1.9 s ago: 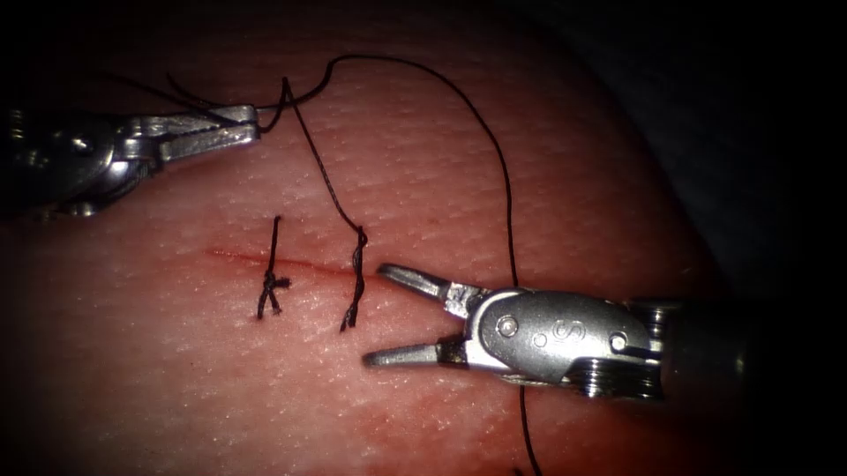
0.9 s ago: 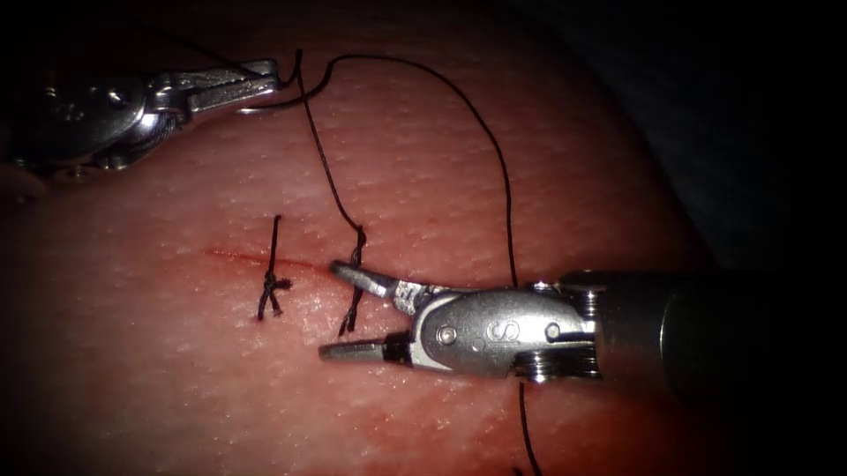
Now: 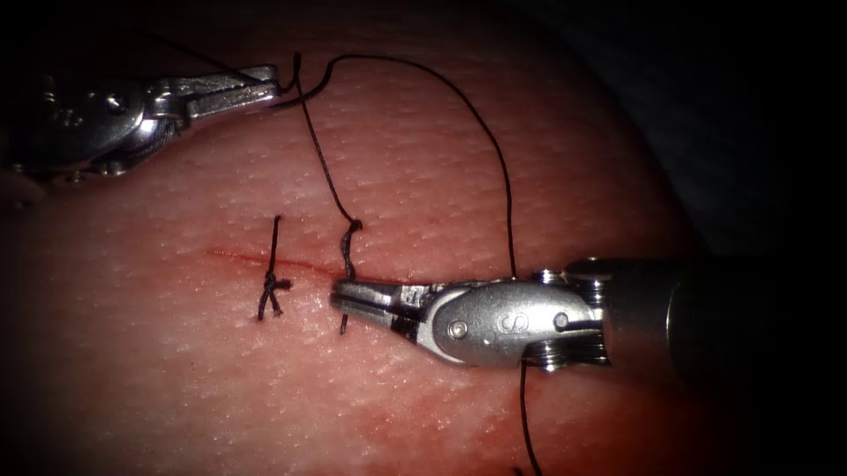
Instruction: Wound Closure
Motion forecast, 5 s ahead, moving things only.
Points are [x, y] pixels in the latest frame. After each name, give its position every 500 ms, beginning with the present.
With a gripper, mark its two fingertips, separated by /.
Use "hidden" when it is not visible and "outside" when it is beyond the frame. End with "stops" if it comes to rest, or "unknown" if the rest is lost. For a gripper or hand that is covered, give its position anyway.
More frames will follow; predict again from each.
black suture thread: [319, 153] [337, 164] [354, 174] [365, 184] [372, 194] [383, 196] [389, 192] [367, 198] [345, 204] [332, 206] [328, 207]
left gripper: [275, 73]/[278, 90] [322, 35]/[326, 50] [360, 4]/[364, 19] outside outside outside outside outside outside outside outside
right gripper: [335, 288]/[332, 301] [324, 300]/[320, 313] [309, 321]/[305, 334] [289, 367]/[285, 380] [280, 390]/[276, 404] [286, 383]/[281, 397] [305, 353]/[301, 366] [286, 371]/[284, 385] [268, 389]/[266, 405] [292, 361]/[286, 445] [313, 352]/[324, 442]

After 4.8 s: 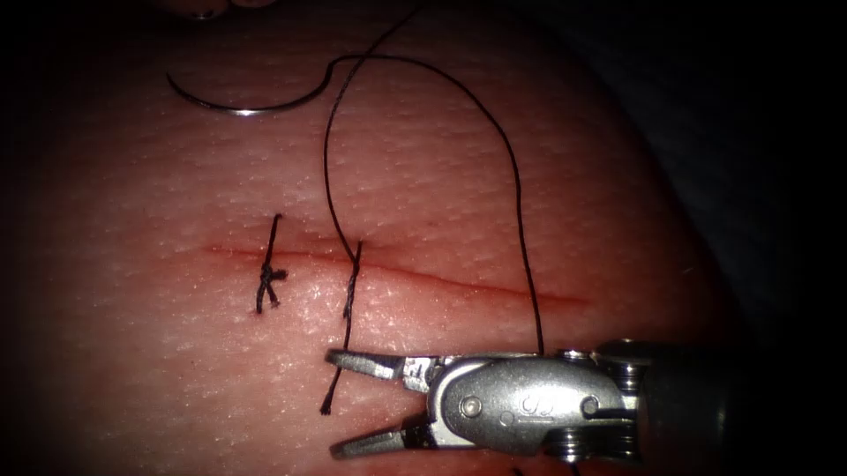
black suture thread: [330, 206] [327, 208] [326, 208] [323, 208] [328, 206] [358, 211] [364, 208] [349, 208] [330, 209] [323, 209] [320, 210]
right gripper: [328, 357]/[332, 451] [290, 345]/[311, 428] [274, 346]/[298, 422] [282, 390]/[281, 403] [286, 382]/[281, 395] [274, 404]/[268, 418] [277, 394]/[271, 409] [293, 389]/[287, 437] [311, 389]/[304, 474] [344, 317]/[339, 380] [347, 298]/[345, 312]

